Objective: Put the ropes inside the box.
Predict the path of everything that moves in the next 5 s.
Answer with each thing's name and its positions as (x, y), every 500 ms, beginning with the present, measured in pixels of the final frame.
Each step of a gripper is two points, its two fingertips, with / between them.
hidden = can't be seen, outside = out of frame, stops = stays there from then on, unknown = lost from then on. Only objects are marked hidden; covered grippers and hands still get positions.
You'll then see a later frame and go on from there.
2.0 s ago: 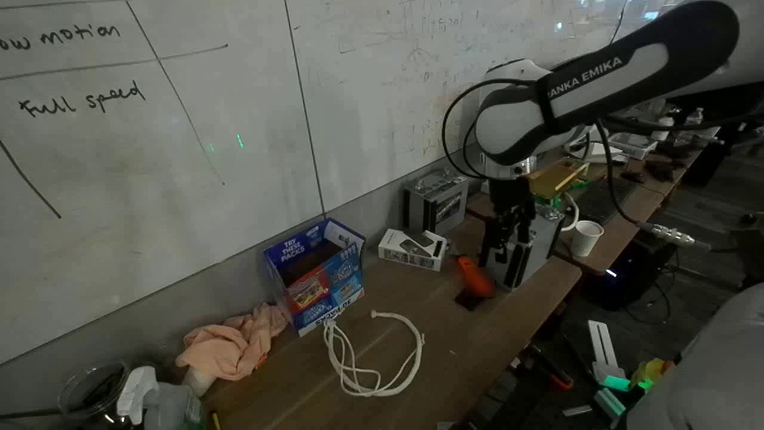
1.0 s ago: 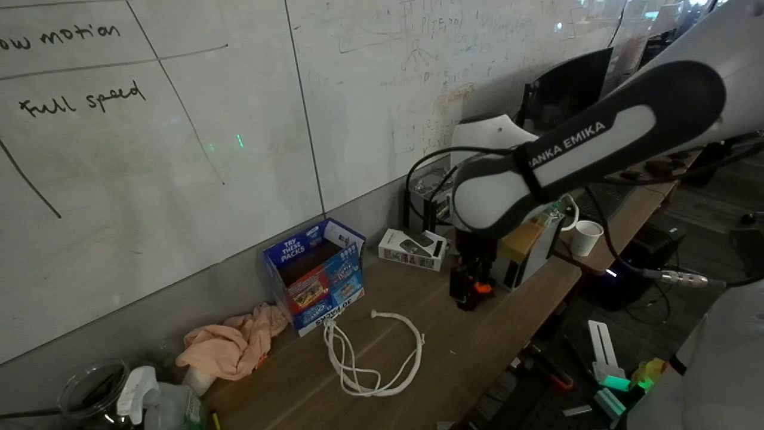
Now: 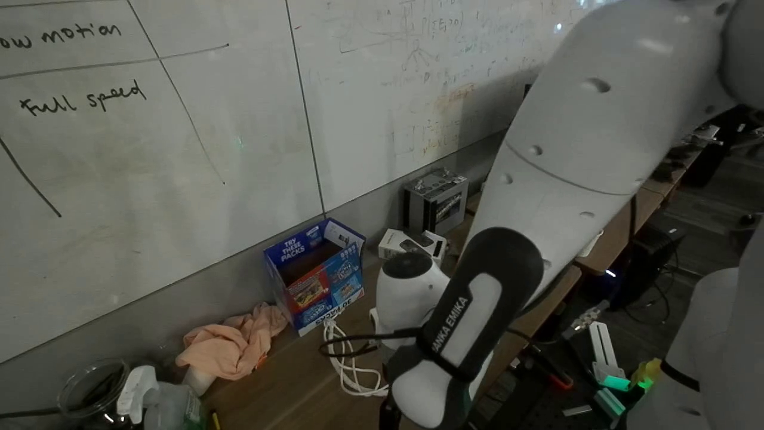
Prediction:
gripper: (409, 388)/(393, 429) (382, 392)/outside (363, 378)/(351, 415) (361, 374)/(350, 408) (354, 368)/(344, 401) (358, 358)/(348, 389) (361, 355)/(351, 385) (362, 358)/(351, 388) (361, 357)/(349, 386) stops

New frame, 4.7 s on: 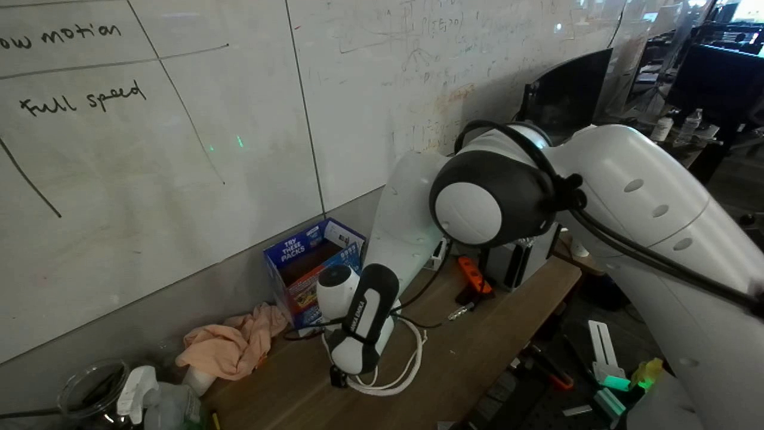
white rope: (372, 355) (374, 354) (374, 352) (373, 346) (362, 313) (334, 260) (336, 221) (329, 227) (329, 244) (322, 253) (311, 238)
gripper: (356, 355)/(344, 385) (354, 358)/(345, 381) (348, 372)/(346, 378) (354, 374)/(353, 377) (334, 299)/(332, 302) (319, 207)/(317, 210) (316, 143)/(312, 145) (316, 131)/(312, 134) (311, 155)/(307, 157) (301, 168)/(297, 169) (293, 146)/(289, 148)

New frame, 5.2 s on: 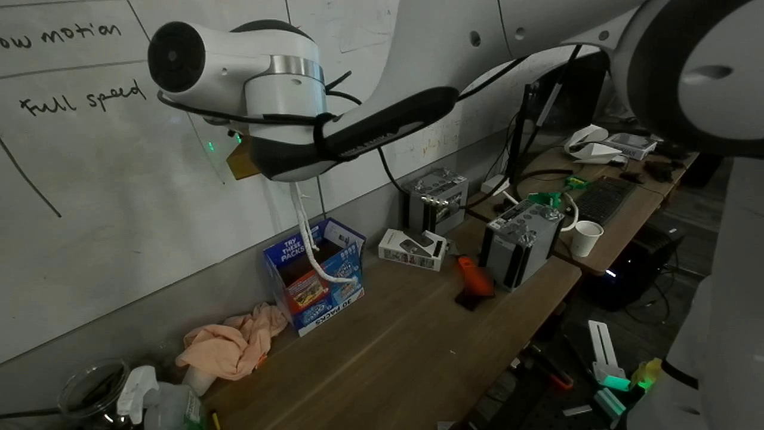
white rope: (309, 228) (289, 201) (278, 185) (289, 192) (301, 211) (312, 236) (317, 253) (316, 263) hidden hidden hidden
gripper: (287, 130)/(283, 131) (267, 88)/(262, 89) (254, 57)/(249, 58) (268, 82)/(264, 84) (283, 119)/(279, 120) (305, 165)/(301, 166) (317, 198)/(313, 199) (317, 224)/(314, 226) (320, 236)/(317, 238) (320, 243)/(316, 244) (318, 255)/(314, 257)

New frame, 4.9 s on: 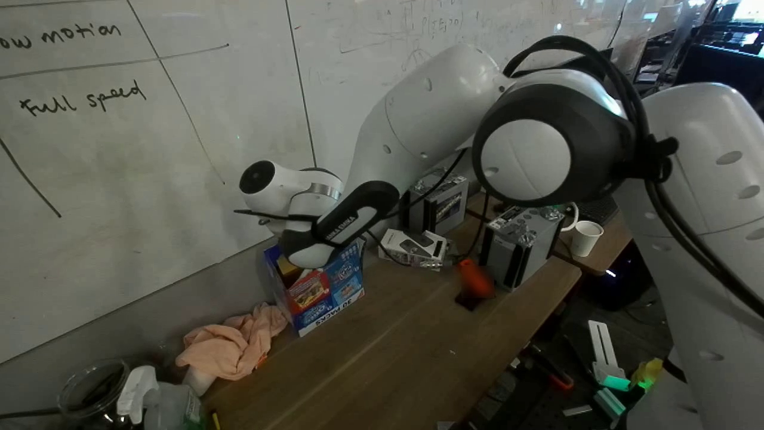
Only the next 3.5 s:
gripper: (318, 254)/(315, 255) (317, 259)/(314, 261) (326, 252)/(309, 260) (343, 225)/(317, 244) (366, 197)/(343, 218) (423, 190)/(403, 207) (490, 178)/(470, 196) (519, 189)/(502, 209)

